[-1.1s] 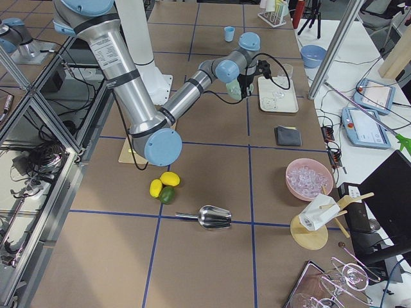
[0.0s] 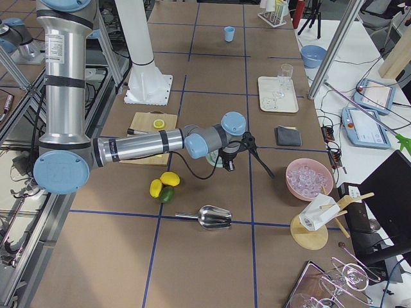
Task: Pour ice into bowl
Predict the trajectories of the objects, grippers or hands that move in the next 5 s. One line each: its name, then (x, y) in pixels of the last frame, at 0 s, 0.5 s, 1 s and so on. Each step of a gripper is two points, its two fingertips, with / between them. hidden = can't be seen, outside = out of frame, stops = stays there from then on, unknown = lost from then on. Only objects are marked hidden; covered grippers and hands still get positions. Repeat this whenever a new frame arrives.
robot's right gripper: (224, 165)/(225, 166) (225, 174)/(225, 174) (223, 171)/(224, 173) (227, 167)/(231, 180) (238, 183)/(244, 203) (230, 208)/(231, 232) (220, 217)/(222, 241) (221, 213)/(224, 237) (221, 210)/(224, 234) stops

